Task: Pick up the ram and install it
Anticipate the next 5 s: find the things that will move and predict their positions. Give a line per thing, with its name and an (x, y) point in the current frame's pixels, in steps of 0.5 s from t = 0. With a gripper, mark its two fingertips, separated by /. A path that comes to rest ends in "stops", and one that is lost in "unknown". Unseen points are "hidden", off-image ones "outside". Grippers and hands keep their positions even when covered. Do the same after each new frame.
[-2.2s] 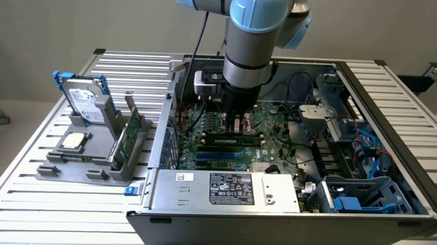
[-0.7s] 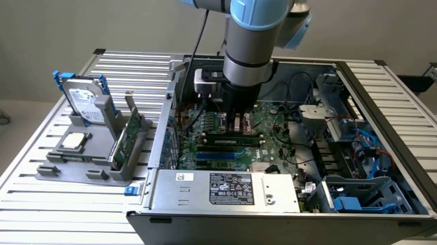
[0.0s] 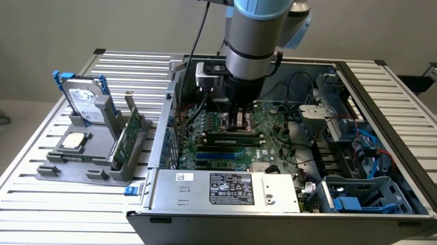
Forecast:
gripper: (232, 129)/(232, 130) (234, 127)/(234, 127) (237, 126)/(237, 126) (239, 127)/(239, 127) stops

